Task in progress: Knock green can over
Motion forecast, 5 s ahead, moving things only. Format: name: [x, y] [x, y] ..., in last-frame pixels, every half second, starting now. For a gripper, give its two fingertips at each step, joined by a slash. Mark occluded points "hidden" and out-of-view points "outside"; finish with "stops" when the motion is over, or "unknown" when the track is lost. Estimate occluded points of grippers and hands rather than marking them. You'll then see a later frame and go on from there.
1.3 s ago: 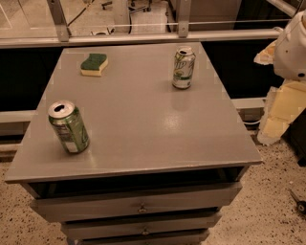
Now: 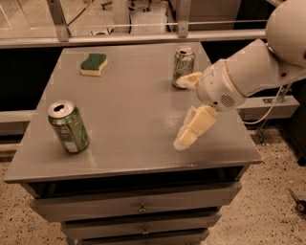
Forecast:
green soda can: [69, 127] [69, 127] [69, 127] [69, 127] [69, 127] [74, 123] [90, 111] [108, 99] [126, 96] [138, 99] [140, 101]
robot gripper: [178, 146]/[178, 82] [148, 147]/[151, 84] [119, 147]/[124, 87] [93, 149]/[100, 88] [74, 148]/[82, 99] [67, 140]/[75, 107] [83, 124]/[91, 96] [102, 109]/[109, 85] [122, 107]/[124, 82] [136, 111]/[133, 84] [139, 114]/[134, 88]

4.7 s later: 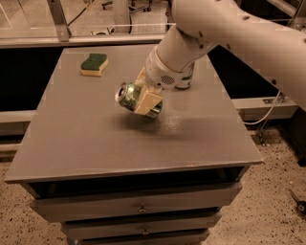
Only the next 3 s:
green soda can: [139, 100] [140, 102] [141, 106] [135, 111] [133, 113] stops
robot gripper: [138, 112]/[134, 86] [140, 115]/[134, 89] [140, 121]/[134, 93] [143, 130]/[130, 79] [158, 129]/[144, 70] [179, 124]/[168, 65] [199, 120]/[192, 59]

